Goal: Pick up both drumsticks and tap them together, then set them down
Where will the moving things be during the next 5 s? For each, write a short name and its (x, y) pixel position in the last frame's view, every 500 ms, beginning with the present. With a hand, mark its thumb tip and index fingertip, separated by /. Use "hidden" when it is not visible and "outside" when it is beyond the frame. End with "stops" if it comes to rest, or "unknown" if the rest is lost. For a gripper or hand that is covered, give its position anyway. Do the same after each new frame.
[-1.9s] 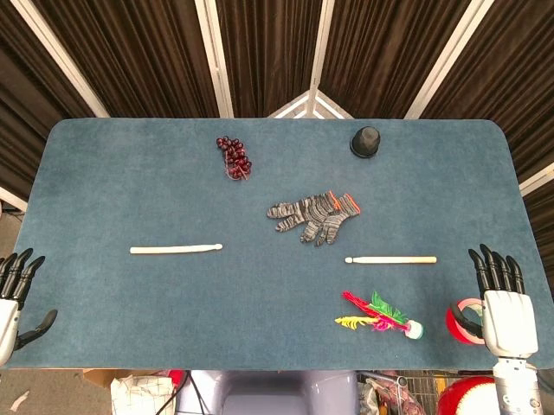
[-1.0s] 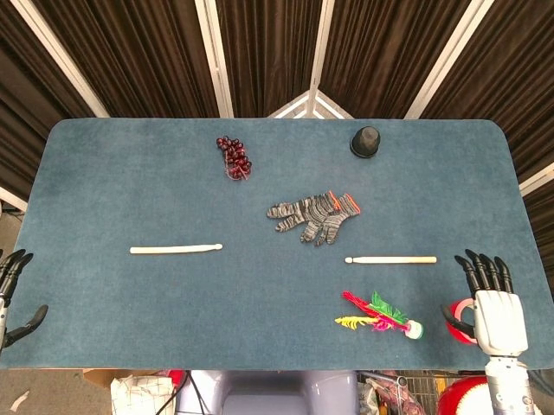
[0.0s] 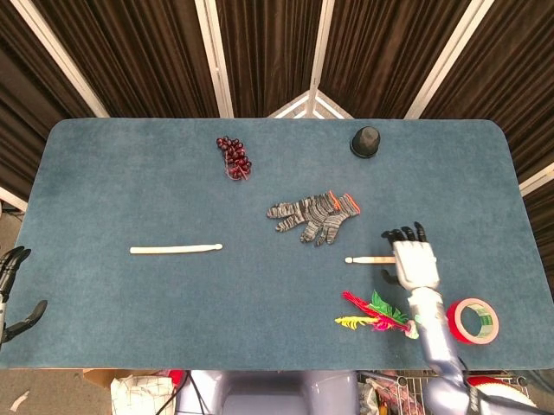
right robot hand: (383, 271)/(383, 235) (387, 271)/(387, 242) (391, 271)/(394, 248) (393, 267)/(392, 245) (395, 264)/(393, 250) (395, 263)/(394, 252) (398, 262)/(397, 252) (399, 262)/(398, 252) (397, 262)/(396, 252) (397, 262)/(396, 252) (392, 260)/(391, 250)

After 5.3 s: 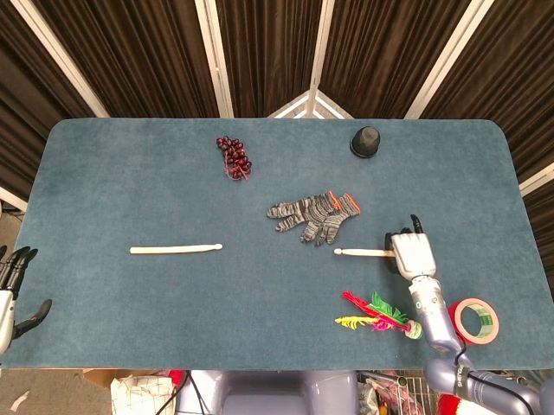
wooden drumstick: (380, 253) (371, 253) (365, 252) (366, 249) (372, 241) (377, 238) (382, 239) (387, 239) (391, 239) stops
left robot hand: (49, 300)/(36, 250) (53, 300)/(42, 250) (56, 300)/(46, 250) (70, 298)/(66, 250) (90, 284)/(93, 244) (108, 268)/(113, 236) (121, 258)/(125, 234) (134, 257)/(139, 237) (146, 257)/(151, 238) (150, 257)/(155, 240) (152, 256)/(157, 242)
right robot hand: (389, 259)/(388, 248) (380, 258)/(380, 248) (375, 257)/(376, 247) (377, 254)/(377, 243) (384, 246)/(385, 236) (389, 244)/(390, 233) (393, 245)/(395, 233) (398, 245)/(400, 233) (402, 245)/(403, 234) stops

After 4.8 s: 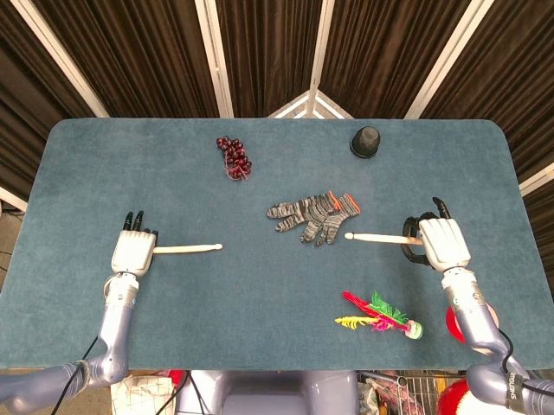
wooden drumstick: (394, 239) (395, 239) (396, 239) (397, 239) (398, 239) (398, 239) (399, 237) (401, 231) (403, 213) (377, 192) (346, 190)
wooden drumstick: (176, 249) (176, 249) (176, 249) (176, 249) (176, 247) (173, 243) (174, 236) (172, 223) (164, 210) (178, 208) (201, 212)
left robot hand: (151, 257)/(156, 241) (154, 255)/(159, 242) (155, 255)/(160, 243) (156, 255)/(161, 245) (157, 254)/(161, 245) (154, 252)/(158, 242) (152, 245)/(157, 235) (147, 232)/(152, 220) (139, 220)/(142, 208) (155, 216)/(157, 205) (180, 220)/(182, 209)
right robot hand: (404, 246)/(405, 234) (405, 246)/(406, 234) (406, 246)/(407, 234) (406, 245)/(407, 234) (408, 245)/(408, 234) (408, 245)/(409, 234) (409, 244)/(410, 233) (412, 238)/(414, 227) (414, 222)/(416, 210) (390, 202)/(393, 191) (359, 201)/(361, 188)

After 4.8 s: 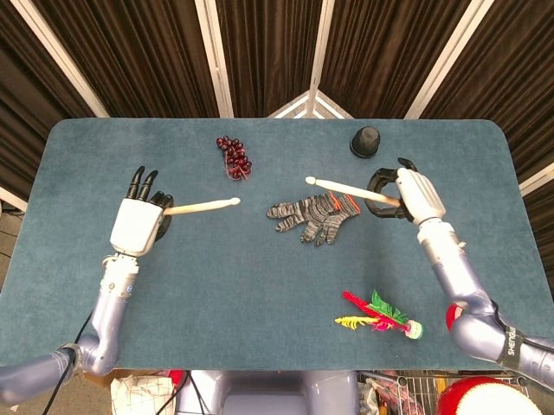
wooden drumstick: (356, 192) (334, 188) (314, 191) (298, 203) (289, 207) (292, 207) (318, 202) (358, 215) (380, 235) (384, 245) (384, 256)
wooden drumstick: (190, 208) (214, 216) (234, 221) (244, 221) (250, 222) (248, 220) (228, 218) (178, 222) (149, 233) (160, 244) (171, 250)
left robot hand: (168, 216)/(170, 206) (194, 223)/(196, 213) (217, 228)/(218, 217) (232, 228)/(232, 217) (242, 229)/(240, 219) (241, 226)/(240, 217) (217, 223)/(216, 213) (159, 229)/(160, 218) (126, 242)/(129, 230) (137, 250)/(142, 239) (146, 254)/(152, 241)
right robot hand: (368, 201)/(370, 189) (348, 201)/(350, 186) (330, 205)/(332, 189) (315, 214)/(317, 200) (307, 217)/(309, 204) (310, 216)/(313, 204) (335, 212)/(337, 199) (372, 224)/(374, 212) (390, 242)/(392, 231) (393, 251)/(395, 240) (392, 261)/(393, 245)

